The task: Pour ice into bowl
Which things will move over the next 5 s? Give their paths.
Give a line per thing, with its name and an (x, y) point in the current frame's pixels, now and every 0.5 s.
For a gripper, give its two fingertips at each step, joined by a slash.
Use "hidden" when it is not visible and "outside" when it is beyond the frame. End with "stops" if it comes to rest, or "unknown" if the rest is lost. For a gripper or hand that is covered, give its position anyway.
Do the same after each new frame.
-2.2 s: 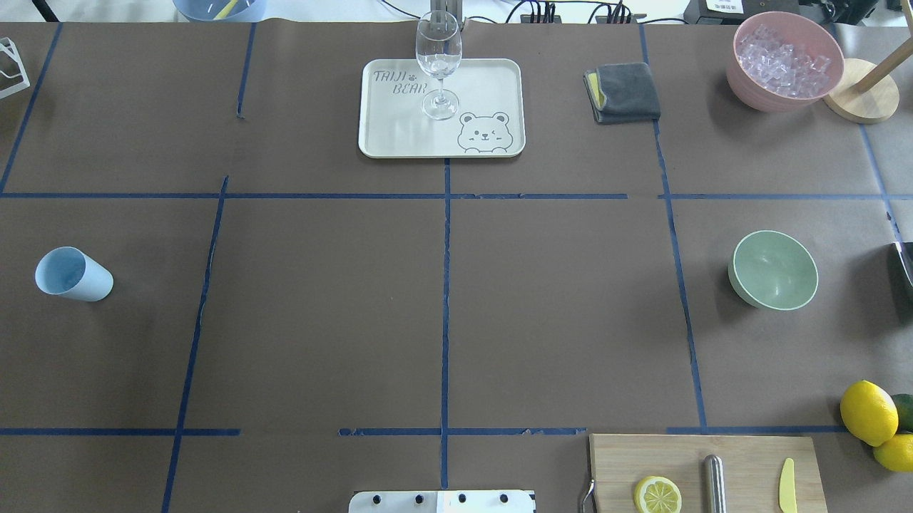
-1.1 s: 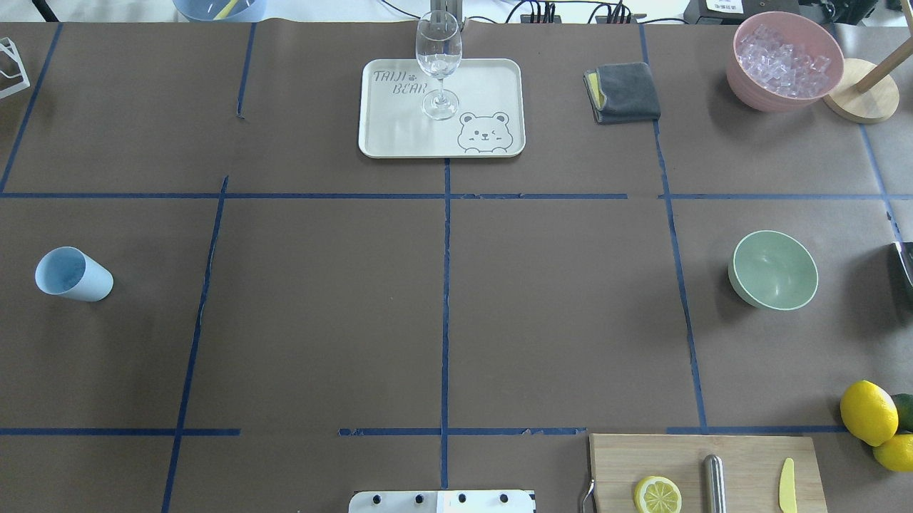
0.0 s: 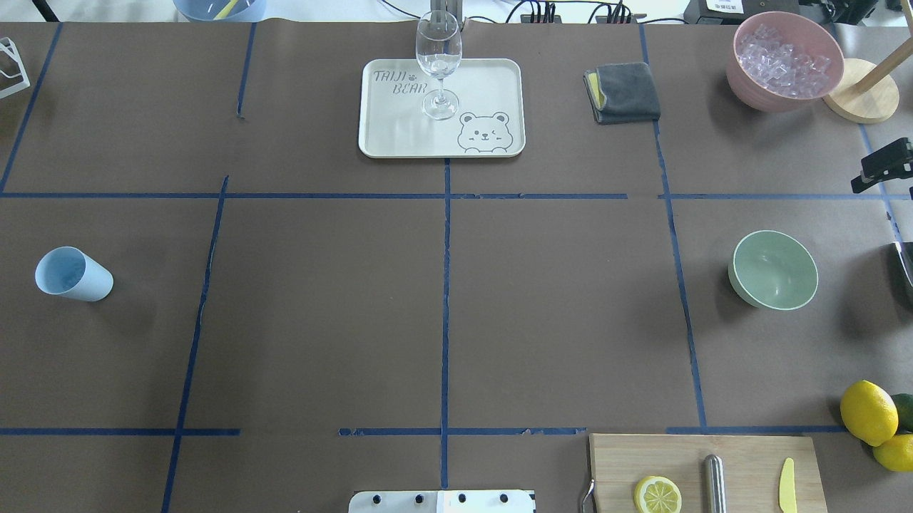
green bowl: (773, 271) (773, 271) (773, 271) (773, 271) (774, 273) (748, 256) (702, 222) (601, 222) (471, 240) (383, 252) (345, 259)
robot's left gripper: outside outside outside outside outside/(9, 254) outside/(46, 286) (16, 314)/(74, 307) (26, 310)/(83, 303) (46, 305)/(101, 299) (54, 300)/(109, 294) (46, 297)/(100, 291)
robot's right gripper: (842, 203)/(897, 210) (789, 266)/(839, 273) (779, 287)/(826, 292) (790, 290)/(813, 293) (804, 280)/(807, 280) (786, 256)/(788, 256) (698, 228)/(700, 229) (584, 250)/(586, 251) (492, 276)/(494, 277) (413, 264)/(415, 265) (385, 271)/(387, 272)

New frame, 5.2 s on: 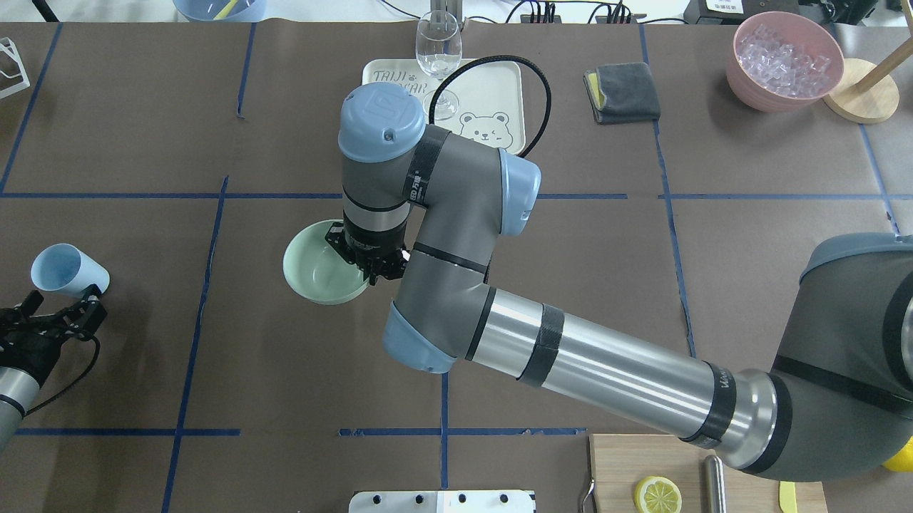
green bowl: (327, 262) (308, 275) (299, 286) (295, 293) (289, 302) (286, 307) stops
light blue cup: (70, 271) (66, 268) (69, 269) (70, 267) (69, 260) (70, 251) (73, 242) (76, 232) (87, 218) (107, 217) (135, 231)
robot's left gripper: (44, 295)/(98, 289) (40, 291)/(95, 284) (47, 287)/(102, 280) (56, 270)/(110, 263) (52, 256)/(107, 250) (49, 254)/(104, 248) (63, 249)/(105, 244) (64, 232)/(108, 229) (74, 207)/(120, 208) (93, 202)/(138, 208) (124, 216)/(169, 227)
robot's right gripper: (372, 278)/(374, 279) (350, 290)/(352, 291) (342, 299)/(345, 300) (337, 308)/(340, 309) (330, 317)/(333, 318) (322, 317)/(332, 320) (299, 292)/(347, 311) (284, 264)/(339, 287) (323, 228)/(380, 256) (444, 218)/(500, 244) (530, 211)/(588, 229)

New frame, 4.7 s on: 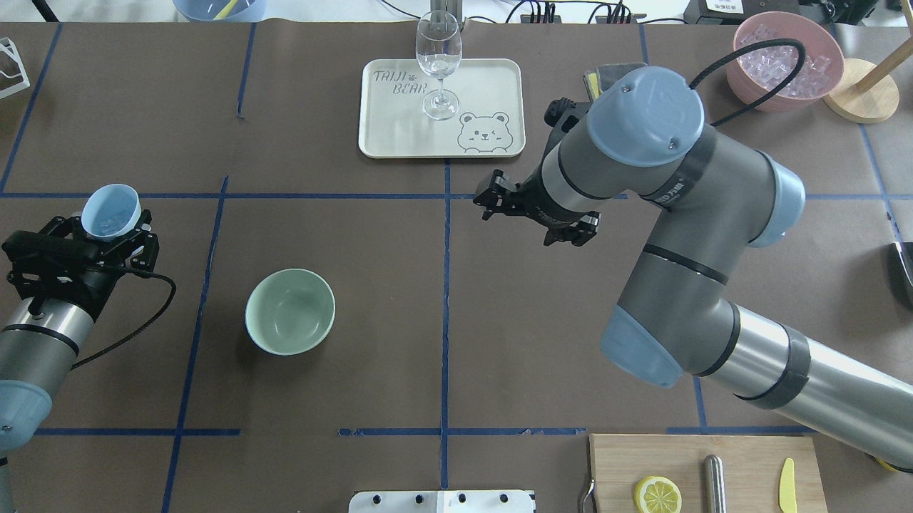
light blue cup: (114, 217) (148, 240) (162, 243) (206, 254) (239, 261) (238, 263) (231, 267) (221, 273) stops
small portion of ice cubes: hidden (151, 252) (162, 252) (203, 260) (234, 266) hidden hidden hidden hidden hidden (301, 318)
robot's left gripper: (102, 204)/(147, 212) (140, 226)/(183, 238) (153, 229)/(197, 242) (186, 235)/(230, 250) (226, 242)/(265, 263) (225, 239)/(258, 265) (224, 240)/(247, 268) (226, 245)/(239, 272) (227, 245)/(230, 272) stops
robot's right gripper: (483, 216)/(539, 239) (554, 212)/(612, 227) (592, 216)/(651, 224) (597, 214)/(656, 222) (598, 212)/(657, 219) (595, 211)/(653, 217) (591, 212)/(650, 219) (585, 217)/(643, 223) (582, 219)/(640, 226) (578, 218)/(636, 226) (575, 218)/(633, 228)

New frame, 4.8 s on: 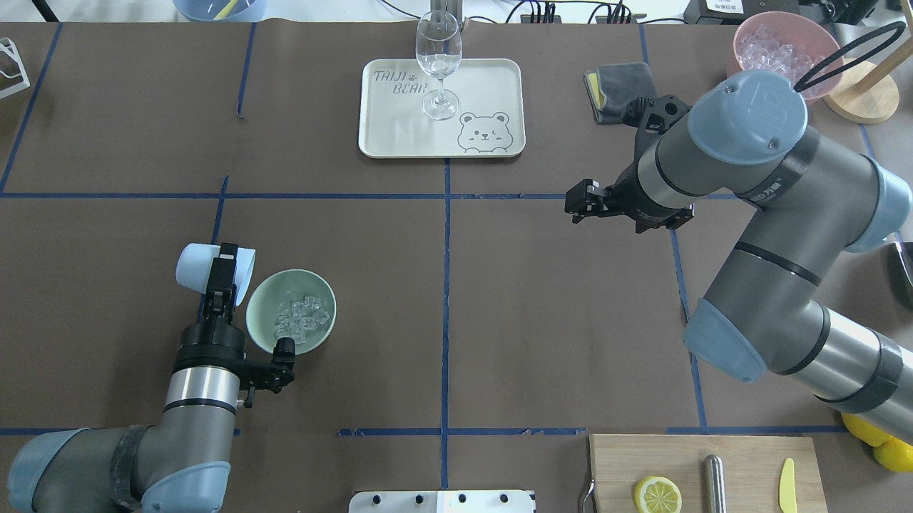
light blue cup: (217, 271) (225, 272) (234, 274) (242, 275) (254, 278) (257, 275) (250, 268) (128, 247) (70, 237) (68, 241) (65, 245)
robot's left gripper: (231, 243)/(230, 269) (231, 244)/(230, 270) (228, 243)/(239, 270) (231, 251)/(260, 276) (240, 258)/(279, 278) (245, 260)/(288, 271) (223, 248)/(266, 256) (119, 233)/(164, 239) (60, 227)/(102, 231) (48, 235)/(87, 237) (55, 237)/(94, 239)
robot's right gripper: (577, 218)/(634, 227) (567, 217)/(625, 227) (562, 218)/(619, 227) (557, 222)/(614, 232) (554, 227)/(612, 237) (553, 230)/(610, 240) (532, 238)/(590, 249) (486, 254)/(543, 266) (403, 272)/(458, 287) (348, 277)/(404, 294) (317, 279)/(373, 296)

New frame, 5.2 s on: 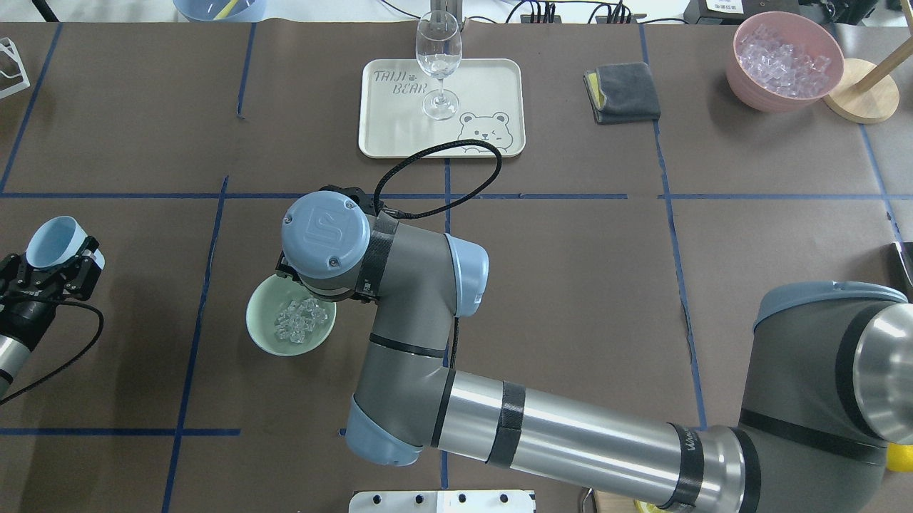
green bowl: (290, 312) (290, 312) (290, 312) (290, 312) (290, 312) (290, 312) (285, 313) (276, 302) (307, 266) (385, 231) (514, 219)
light blue cup: (64, 247) (67, 248) (67, 249) (66, 251) (70, 255) (75, 259) (77, 263) stops
small portion of ice cubes: (300, 319) (300, 319) (300, 319) (300, 319) (298, 320) (297, 321) (292, 323) (283, 314) (312, 279) (386, 246) (508, 235)
robot's left gripper: (57, 238)/(95, 240) (62, 239)/(99, 242) (61, 241)/(99, 243) (57, 241)/(100, 244) (50, 244)/(105, 248) (53, 245)/(108, 249) (49, 230)/(104, 238) (24, 221)/(82, 231) outside/(61, 209) outside/(39, 167) outside/(21, 156)
robot's right gripper: (308, 281)/(364, 297) (304, 288)/(360, 304) (304, 296)/(359, 310) (307, 301)/(361, 315) (308, 314)/(361, 327) (325, 321)/(343, 324) (327, 322)/(330, 322) (319, 314)/(322, 315) (353, 268)/(356, 268) (465, 229)/(468, 229) (566, 217)/(569, 217)

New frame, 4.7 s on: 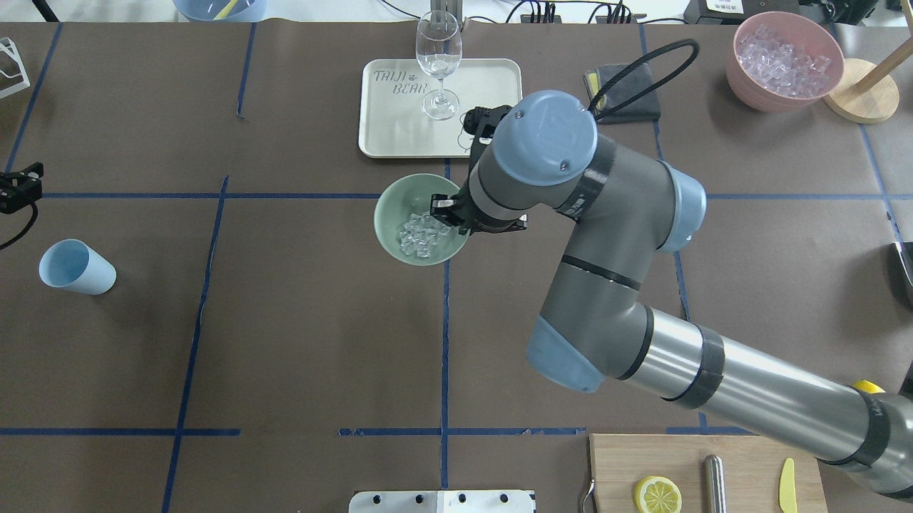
green bowl: (422, 219) (570, 219) (685, 247) (778, 271) (795, 271) stops
small portion of ice cubes: (422, 235) (561, 235) (671, 261) (760, 282) (777, 280) stops
robot's left gripper: outside/(32, 157) outside/(4, 148) outside outside outside outside outside outside outside outside outside
robot's right gripper: (504, 219)/(507, 219) (607, 223)/(609, 223) (731, 259)/(734, 259) (802, 275)/(804, 275) (821, 275)/(824, 275) (825, 264)/(863, 268) (880, 243)/outside outside outside outside outside

